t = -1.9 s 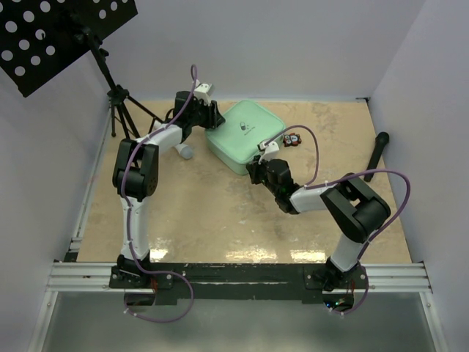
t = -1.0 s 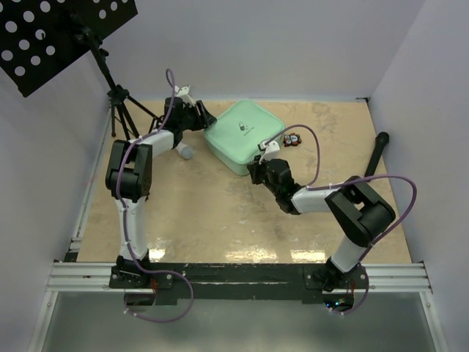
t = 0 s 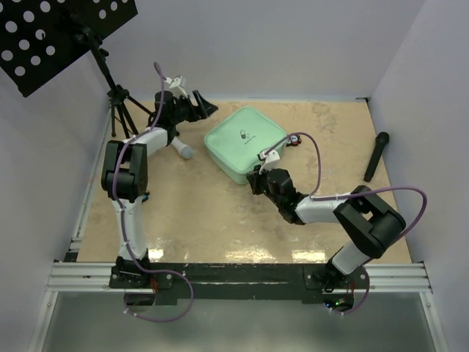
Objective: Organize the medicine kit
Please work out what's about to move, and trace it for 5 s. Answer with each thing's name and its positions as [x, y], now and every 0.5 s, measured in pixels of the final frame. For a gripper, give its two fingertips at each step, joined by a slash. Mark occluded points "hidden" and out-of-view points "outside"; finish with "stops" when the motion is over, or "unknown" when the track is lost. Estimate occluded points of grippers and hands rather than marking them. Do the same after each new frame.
mint green medicine kit case: [245, 145] [245, 145] [245, 145] [242, 146] [237, 147] [234, 150] [233, 151] [233, 151] [235, 153] [240, 157] [244, 160]
robot's left gripper: [204, 110]/[217, 108] [222, 117]/[235, 120] [227, 125]/[234, 128] [225, 127]/[226, 127] [212, 132]/[213, 131] [210, 134]/[211, 134] [209, 135]/[211, 135] [206, 138]/[208, 138] [212, 145]/[213, 144] [217, 146]/[218, 146] [208, 140]/[219, 135]
robot's right gripper: [247, 176]/[247, 176] [248, 176]/[248, 176] [248, 176]/[248, 176] [248, 177]/[248, 177] [249, 177]/[249, 177] [246, 182]/[246, 182] [238, 186]/[238, 186] [228, 184]/[228, 184] [234, 185]/[234, 185] [237, 187]/[237, 187] [240, 190]/[240, 190]

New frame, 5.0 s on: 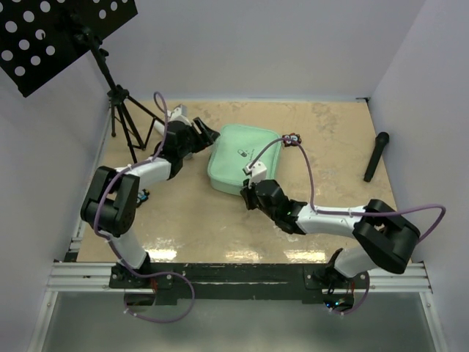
mint green medicine kit case: [245, 160] [246, 162] [246, 163] [244, 163] [238, 161] [237, 157] [234, 158] stops
robot's left gripper: [207, 139]/[218, 134] [210, 122]/[221, 117] [226, 123]/[234, 121] [233, 128]/[233, 128] [210, 133]/[210, 133] [202, 137]/[208, 135] [184, 140]/[198, 134] [194, 180]/[208, 173] [194, 178]/[208, 173] [198, 179]/[208, 175] [208, 174]/[208, 174]
robot's right gripper: [241, 191]/[241, 191] [245, 194]/[245, 194] [246, 196]/[246, 196] [246, 198]/[246, 198] [254, 189]/[254, 189] [262, 175]/[262, 175] [261, 175]/[261, 175] [259, 175]/[259, 175] stops

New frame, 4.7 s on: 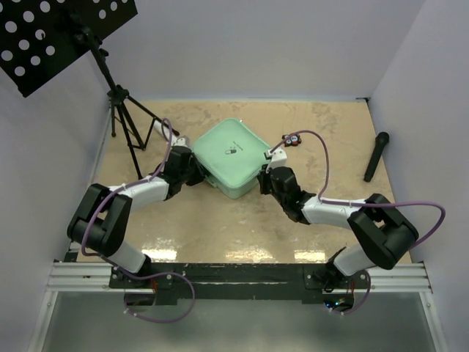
mint green medicine kit case: [232, 158] [232, 161] [232, 166] [234, 169] [234, 171] [235, 169] [243, 161] [251, 160] [254, 162] [250, 162] [248, 160]
robot's left gripper: [207, 175]/[207, 175] [207, 174]/[207, 174] [202, 173]/[202, 173] [202, 175]/[202, 175] [201, 175]/[201, 175] [199, 176]/[199, 176] [209, 179]/[214, 176] [224, 173]/[224, 173] [226, 175]/[226, 175] [220, 174]/[220, 174] [218, 175]/[218, 175]
robot's right gripper: [258, 176]/[258, 176] [255, 181]/[255, 181] [241, 195]/[241, 195] [226, 205]/[226, 205] [212, 208]/[212, 208] [212, 207]/[212, 207] [239, 194]/[239, 194] [248, 195]/[248, 195] [245, 199]/[245, 199] [235, 198]/[235, 198] [229, 197]/[229, 197]

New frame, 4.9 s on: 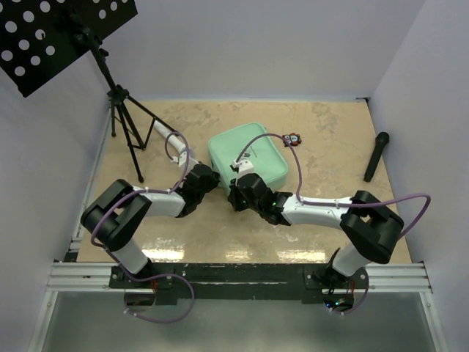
mint green medicine kit case: [248, 161] [249, 160] [250, 159] [250, 161] [248, 165] [248, 165] [249, 166] [249, 167] [246, 168] [243, 166] [236, 162]
robot's left gripper: [218, 175]/[218, 175] [215, 175]/[215, 175] [216, 182]/[225, 177] [194, 156]/[209, 150] [207, 136]/[218, 135] [218, 142]/[227, 144] [218, 145]/[228, 148] [221, 146]/[221, 146] [214, 151]/[214, 151] [207, 161]/[207, 161] [200, 162]/[200, 162]
robot's right gripper: [229, 197]/[229, 197] [225, 196]/[225, 196] [234, 193]/[234, 193] [239, 197]/[239, 197] [237, 203]/[237, 203] [238, 204]/[238, 204] [238, 205]/[238, 205] [239, 206]/[239, 206] [242, 206]/[242, 206] [246, 199]/[246, 199] [237, 191]/[237, 191]

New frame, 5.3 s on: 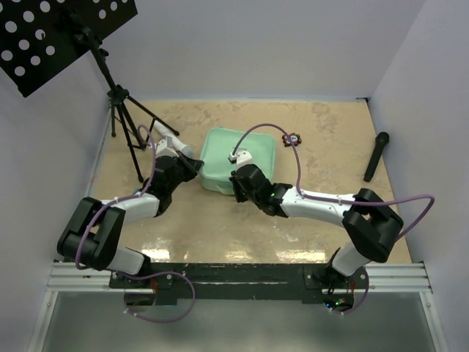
mint green medicine kit case: [238, 161] [242, 164] [243, 165] [245, 165] [247, 166] [248, 167] [246, 172] stops
robot's left gripper: [202, 162]/[202, 162] [206, 165]/[206, 165] [207, 166]/[207, 166] [208, 166]/[208, 166] [212, 169]/[212, 169] [212, 169]/[212, 169] [207, 180]/[212, 177] [195, 155]/[202, 152] [218, 133]/[223, 131] [231, 136]/[233, 136] [226, 145]/[226, 145]
robot's right gripper: [235, 187]/[235, 187] [235, 189]/[235, 189] [223, 189]/[223, 189] [220, 189]/[220, 189] [220, 191]/[229, 185] [239, 168]/[253, 165] [259, 161]/[277, 163] [267, 174]/[267, 174] [250, 197]/[250, 197] [243, 207]/[243, 207] [253, 204]/[253, 204]

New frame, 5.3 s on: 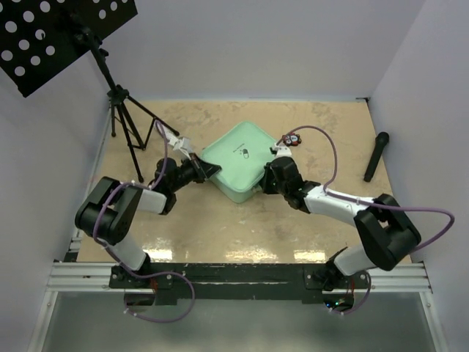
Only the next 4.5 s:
robot's left gripper: [220, 166]/[220, 166] [203, 127]/[203, 127] [207, 138]/[207, 138] [217, 149]/[217, 149] [216, 168]/[216, 168] [225, 196]/[225, 196] [215, 191]/[223, 191] [214, 210]/[227, 211] [220, 207]/[231, 208] [206, 158]/[224, 162]
robot's right gripper: [261, 182]/[261, 182] [261, 174]/[261, 174] [263, 172]/[263, 172] [270, 179]/[270, 179] [278, 168]/[279, 168] [265, 148]/[268, 147] [263, 143]/[267, 143] [257, 156]/[267, 155] [257, 157]/[267, 156] [258, 153]/[268, 152]

